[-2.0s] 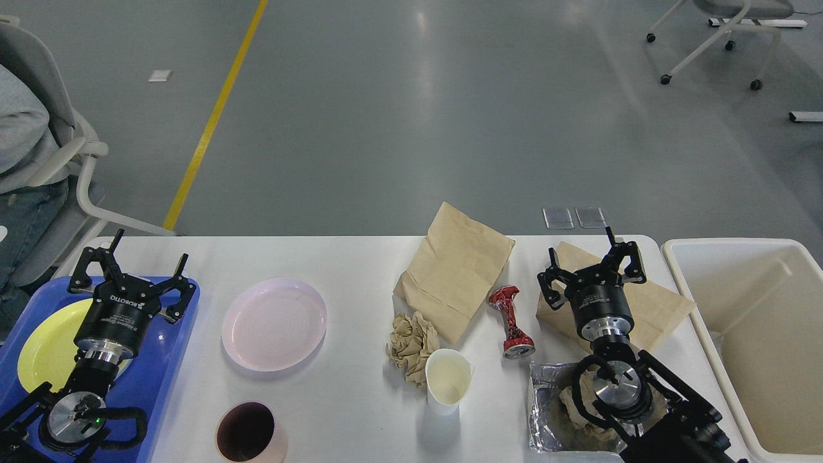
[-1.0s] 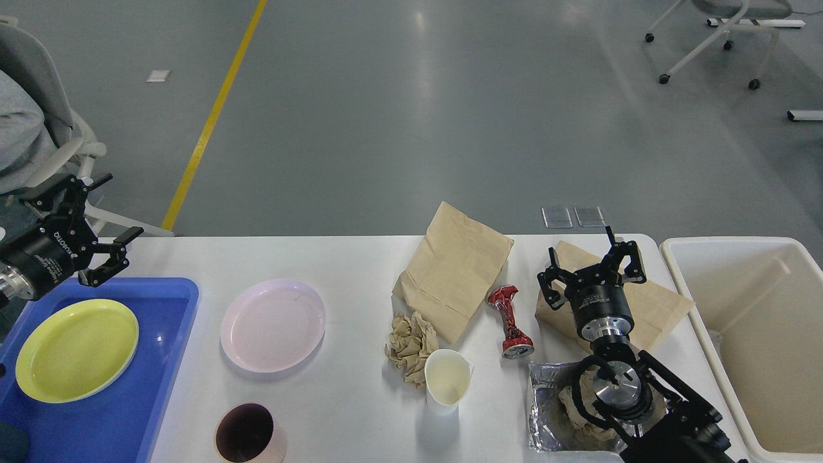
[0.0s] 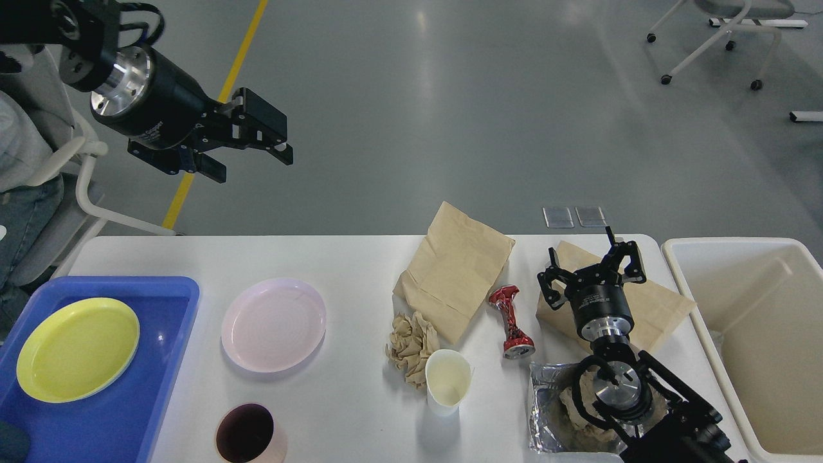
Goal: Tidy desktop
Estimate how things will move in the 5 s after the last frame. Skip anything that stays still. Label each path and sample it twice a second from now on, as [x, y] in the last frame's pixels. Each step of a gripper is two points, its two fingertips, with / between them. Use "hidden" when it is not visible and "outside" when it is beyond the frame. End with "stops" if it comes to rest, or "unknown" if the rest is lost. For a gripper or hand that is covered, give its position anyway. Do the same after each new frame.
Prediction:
pink mug: [252, 437] [252, 437] [252, 437] [252, 437] [252, 437] [252, 437] [251, 438] [232, 398] [195, 327] [145, 328] [76, 367]
robot's left gripper: [282, 148]/[223, 166] [241, 228]/[149, 225] [233, 268]/[145, 278] [223, 372]/[155, 377] [239, 416]/[182, 413] [244, 433]/[202, 430] [223, 440]/[223, 440] [207, 407]/[207, 407] [164, 325]/[164, 325] [114, 329]/[114, 329] [27, 389]/[26, 389]

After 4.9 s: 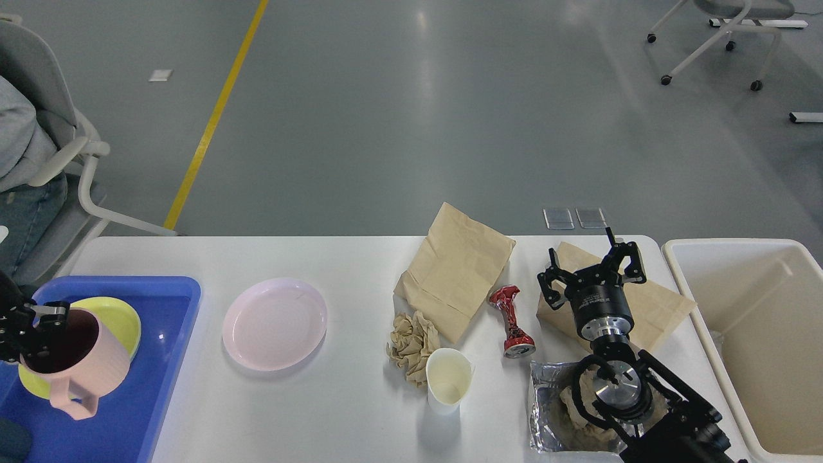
pink mug: [77, 359] [69, 400] [69, 423] [76, 433] [81, 427] stops
robot's left gripper: [37, 371]/[37, 371] [14, 437]/[13, 437] [37, 433]/[35, 433] [45, 450]/[41, 452] [82, 404]/[17, 427] [33, 402]/outside [112, 258]/[27, 263] [187, 241]/[99, 246] [199, 238]/[113, 243] [226, 289]/[154, 295] [248, 328]/[194, 340]

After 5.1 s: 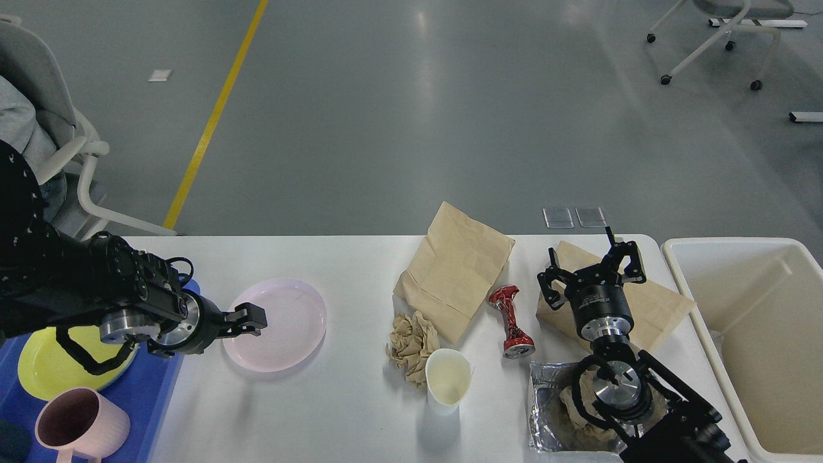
pink plate: [274, 325] [274, 325] [274, 325] [276, 324] [280, 322] [287, 329] [282, 329] [214, 302] [145, 274] [81, 270] [74, 302]
robot's left gripper: [250, 329]/[197, 343] [248, 338]/[208, 371] [253, 342]/[231, 362] [247, 347]/[232, 362] [246, 352]/[237, 363] [247, 365]/[247, 365] [238, 366]/[238, 366] [153, 277]/[153, 277] [90, 253]/[90, 253] outside outside

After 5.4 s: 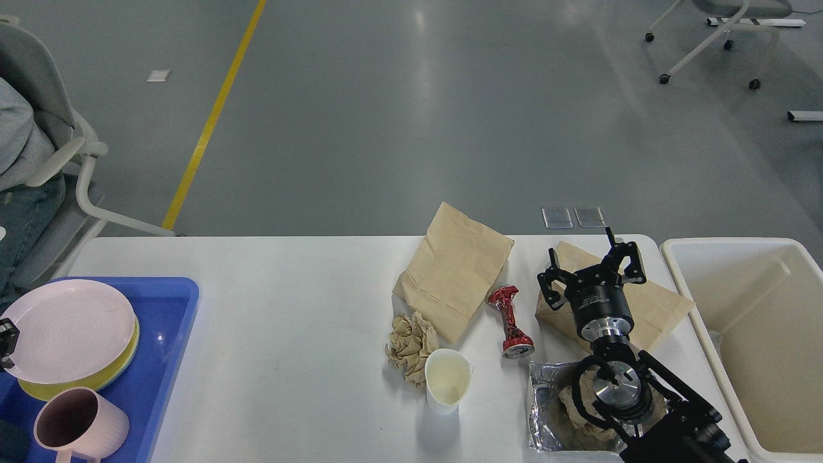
pink plate: [67, 331] [73, 337] [75, 342] stops
robot's left gripper: outside [21, 349]/outside [19, 307]/outside [47, 161]/[41, 213] [53, 127]/[115, 160] [127, 160]/[179, 190] [110, 171]/[169, 191] [157, 204]/[213, 225] [150, 203]/[204, 226] [151, 198]/[206, 220] [149, 196]/[204, 218]

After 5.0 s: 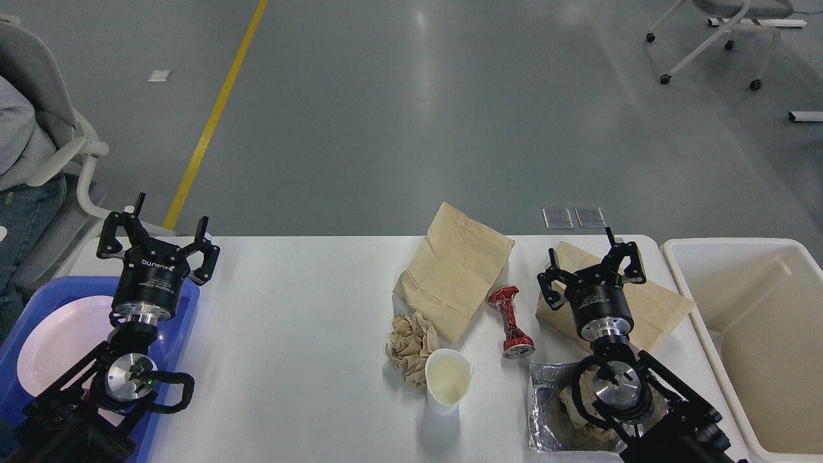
robot's right gripper: [604, 227]/[553, 247] [604, 227]/[553, 247] [614, 210]/[562, 231] [647, 199]/[592, 219] [640, 216]/[587, 236] [636, 206]/[582, 226] [645, 158]/[599, 197] [581, 156]/[596, 200] [558, 206]/[617, 222] [628, 249]/[709, 246] [600, 250]/[674, 250]

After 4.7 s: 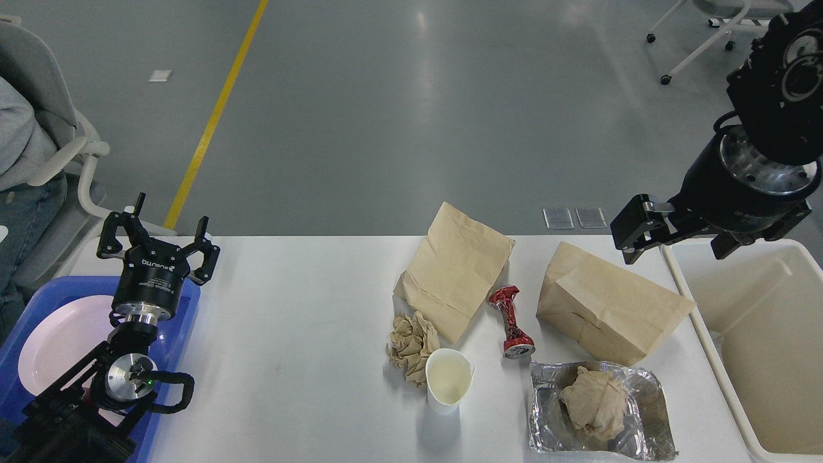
brown paper bag: [612, 304] [612, 304] [607, 305] [602, 306] [593, 307] [591, 304] [621, 275] [681, 260] [769, 275] [822, 298] [822, 329]
robot's right gripper: [628, 253]/[710, 248] [573, 259]/[639, 255] [560, 294]/[609, 277] [559, 323]/[600, 301] [574, 314]/[574, 314] [567, 308]/[567, 308] [595, 261]/[595, 261] [652, 234]/[652, 234] [738, 241]/[738, 241] outside [813, 312]/[813, 312]

